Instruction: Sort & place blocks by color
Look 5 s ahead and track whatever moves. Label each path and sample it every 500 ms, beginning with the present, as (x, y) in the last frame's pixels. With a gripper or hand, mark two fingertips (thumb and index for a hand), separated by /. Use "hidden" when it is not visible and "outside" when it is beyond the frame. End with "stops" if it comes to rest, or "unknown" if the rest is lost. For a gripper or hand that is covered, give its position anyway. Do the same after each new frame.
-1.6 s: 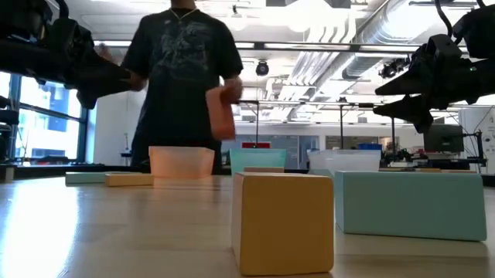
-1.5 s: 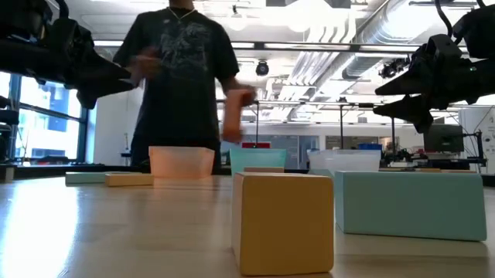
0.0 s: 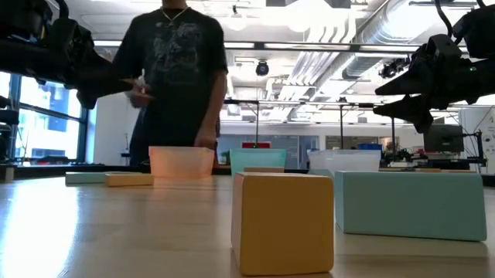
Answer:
dark orange plastic container: (207, 161) (215, 166) hidden hidden hidden hidden hidden hidden (226, 166) (228, 168) (233, 168)
hand on the left: (144, 85)/(153, 97) (107, 37)/(98, 37) (138, 51)/(146, 61) (193, 73)/(197, 81) (200, 53)/(204, 68) (193, 24)/(203, 49) (166, 26)/(178, 47) (179, 63)/(185, 81) (197, 73)/(196, 82) (163, 78)/(172, 82) (186, 74)/(193, 88)
hand on the right: (198, 148)/(209, 152) (213, 158)/(220, 163) (248, 151)/(257, 154) (247, 152)/(255, 156) (249, 152)/(257, 156) (255, 151)/(263, 155) (254, 150)/(262, 155) (230, 153)/(238, 156) (220, 154)/(228, 155) (224, 155)/(231, 158) (233, 153)/(239, 157)
robot's right gripper: (374, 97)/(373, 113) (374, 97)/(373, 113) (374, 97)/(373, 113) (374, 96)/(373, 113) (370, 82)/(370, 104) (376, 16)/(371, 41) (362, 25)/(366, 45) (340, 57)/(350, 75) (341, 89)/(357, 105) (357, 131)/(379, 139) (366, 164)/(390, 167)

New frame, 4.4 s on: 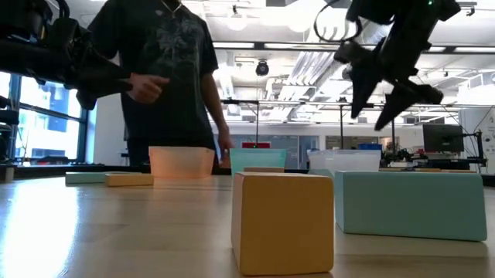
thin wooden block: (393, 171) (393, 171) (393, 171) (392, 171) (377, 158) (342, 123) (319, 99) (325, 90) (335, 101) (334, 124) hidden
dark orange plastic container: (227, 168) (233, 168) hidden hidden hidden hidden hidden hidden hidden hidden (259, 144)
hand on the left: (161, 79)/(169, 80) (171, 73)/(180, 88) (244, 78)/(245, 87) (251, 84)/(247, 92) (233, 74)/(229, 83) (217, 57)/(215, 68) (212, 54)/(210, 66) (217, 65)/(218, 73) (193, 38)/(194, 41) (177, 30)/(177, 31) (198, 74)/(205, 79)
hand on the right: (222, 156)/(230, 158) (230, 153)/(237, 157) (244, 154)/(250, 157) outside (249, 152)/(255, 156) (244, 153)/(250, 157) (240, 153)/(246, 158) (241, 153)/(247, 157) (247, 151)/(255, 155) (253, 142)/(263, 143) (249, 139)/(260, 138)
robot's right gripper: (355, 123)/(376, 133) (363, 158)/(387, 162) (376, 183)/(401, 182) (384, 191)/(397, 190) (359, 166)/(371, 168) (316, 114)/(324, 120) (313, 94)/(320, 99) (318, 86)/(324, 90) (331, 100)/(338, 102) (332, 142)/(340, 144) (336, 164)/(344, 164)

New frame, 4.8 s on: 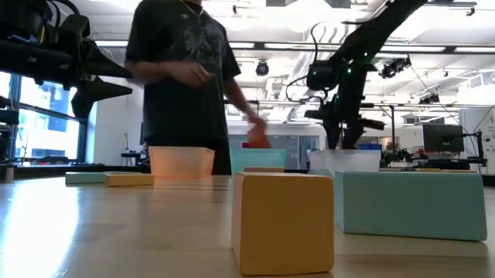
dark orange plastic container: (259, 144) hidden hidden (285, 165) hidden hidden hidden hidden hidden hidden hidden
hand on the left: (206, 73)/(213, 77) (186, 76)/(193, 81) (181, 82)/(189, 87) (203, 74)/(210, 84) (200, 86)/(202, 97) (173, 117)/(171, 127) (147, 148)/(140, 156) (144, 149)/(134, 152) (133, 153)/(125, 157) (160, 145)/(152, 151) (174, 144)/(166, 149)
hand on the right: (253, 133)/(265, 130) (242, 147)/(253, 148) (239, 153)/(247, 157) (262, 154)/(273, 156) (269, 153)/(281, 155) (256, 153)/(266, 156) (242, 153)/(250, 157) (223, 156)/(228, 160) (227, 154)/(233, 159) (239, 153)/(245, 158) (255, 153)/(263, 156)
robot's left gripper: (133, 92)/(135, 79) (133, 92)/(135, 79) (133, 94)/(134, 80) (133, 88)/(133, 69) (133, 79)/(133, 63) (124, 88)/(131, 72) (108, 125)/(116, 116) (98, 141)/(106, 136) (84, 159)/(90, 158) (84, 176)/(90, 179) (85, 181)/(86, 182)
robot's right gripper: (334, 157)/(342, 158) (340, 168)/(349, 168) (336, 167)/(351, 169) (328, 145)/(344, 146) (321, 126)/(337, 126) (317, 124)/(333, 124) (314, 123)/(330, 123) stops

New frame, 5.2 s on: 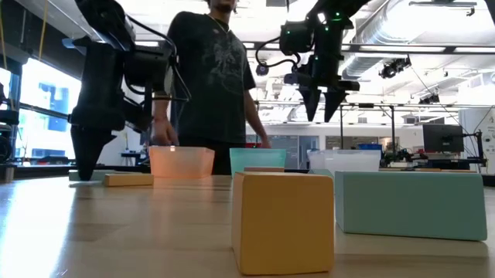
flat green block: (91, 175) (125, 148) (158, 122) (185, 100) (182, 123) (188, 143) (188, 154) hidden hidden hidden hidden
dark orange plastic container: hidden hidden hidden hidden hidden (287, 163) (285, 163) hidden hidden hidden (265, 157)
hand on the left: (177, 144)/(168, 148) (168, 142)/(160, 147) (158, 140)/(152, 145) (148, 138)/(143, 144) (142, 130)/(140, 138) (88, 99)/(97, 112) (108, 107)/(114, 120) (163, 87)/(166, 99) (235, 18)/(247, 29) (214, 40)/(228, 51) (208, 49)/(220, 61)
hand on the right: (263, 152)/(271, 155) (259, 152)/(266, 155) (254, 151)/(262, 155) (251, 151)/(258, 155) (257, 152)/(265, 155) (277, 152)/(291, 152) (270, 151)/(282, 152) (262, 151)/(272, 153) (267, 150)/(276, 152) (254, 153)/(261, 156) (260, 146)/(270, 148)
robot's left gripper: (86, 178)/(87, 179) (108, 152)/(109, 151) (157, 122)/(160, 119) (183, 105)/(186, 103) (177, 130)/(181, 128) (183, 146)/(187, 146) (178, 159)/(183, 158) (179, 157)/(188, 155) (184, 121)/(193, 116) (177, 98)/(185, 92) (172, 103)/(179, 97)
robot's right gripper: (311, 122)/(326, 122) (303, 116)/(320, 119) (298, 111)/(318, 113) (296, 110)/(316, 112) (291, 111)/(309, 114) (292, 113)/(310, 116) (293, 114)/(311, 117) (313, 115)/(331, 117) (341, 112)/(359, 110) (385, 125)/(398, 120) (439, 125)/(441, 118)

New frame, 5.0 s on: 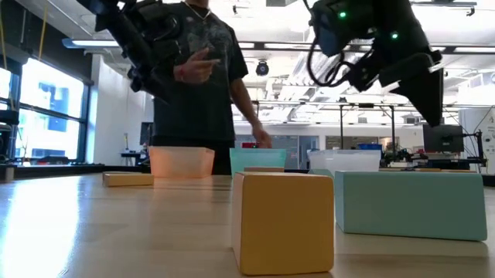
small yellow cube: (459, 182) (459, 182) (459, 182) (459, 182) (467, 183) (438, 164) (366, 121) (314, 85) (298, 68) (285, 75) (273, 108)
dark orange plastic container: (265, 157) (277, 158) (290, 160) (312, 145) (317, 122) (286, 95) (271, 81) (299, 55) (345, 75) (343, 99) hidden
hand on the left: (208, 49)/(220, 61) (237, 66)/(244, 76) (266, 83)/(267, 92) (291, 83)/(301, 81) (248, 66)/(244, 46) (170, 43)/(152, 33) (147, 55)/(140, 53) (202, 73)/(207, 73) (230, 79)/(235, 74) (236, 83)/(242, 78) (217, 79)/(227, 73)
hand on the right: (260, 146)/(270, 148) (270, 146)/(280, 148) (281, 147)/(291, 149) (312, 130)/(330, 124) (317, 105)/(334, 93) (277, 83)/(296, 63) (269, 65)/(292, 49) (312, 44)/(329, 42) (364, 74)/(382, 74) (343, 91)/(362, 93) (291, 121)/(305, 123)
robot's right gripper: (439, 125)/(441, 118) (429, 119)/(448, 118) (429, 141)/(459, 141) (432, 162)/(472, 163) (448, 186)/(482, 187) (430, 172)/(447, 175) (343, 116)/(354, 123) (304, 84)/(312, 91) (294, 63)/(300, 69) (274, 72)/(280, 77) (251, 106)/(256, 111)

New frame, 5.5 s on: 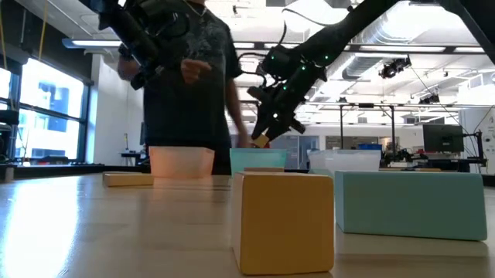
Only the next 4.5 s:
hand on the left: (199, 74)/(211, 69) (210, 53)/(221, 44) (222, 32)/(230, 19) (220, 36)/(228, 23) (209, 56)/(220, 48) (196, 32)/(204, 24) (199, 32)/(204, 24) (205, 55)/(211, 47) (192, 83)/(200, 77) (203, 124)/(209, 127)
hand on the right: (240, 151)/(248, 154) (240, 152)/(249, 155) (241, 153)/(249, 156) (238, 153)/(246, 156) (233, 152)/(242, 155) (235, 152)/(246, 152) (239, 151)/(251, 150) (243, 151)/(254, 150) (255, 148)/(268, 147) (321, 136)/(336, 134)
robot's left gripper: (177, 99)/(186, 94) (176, 100)/(186, 94) (178, 99)/(188, 92) (170, 105)/(179, 98) (160, 107)/(166, 99) (154, 106)/(157, 98) (153, 106)/(161, 101) stops
robot's right gripper: (254, 140)/(260, 144) (261, 151)/(266, 153) (259, 150)/(270, 155) (255, 130)/(266, 136) (270, 112)/(281, 117) (292, 107)/(301, 112) (310, 81)/(317, 95) (359, 31)/(352, 62) outside/(347, 39) (382, 36)/(355, 74)

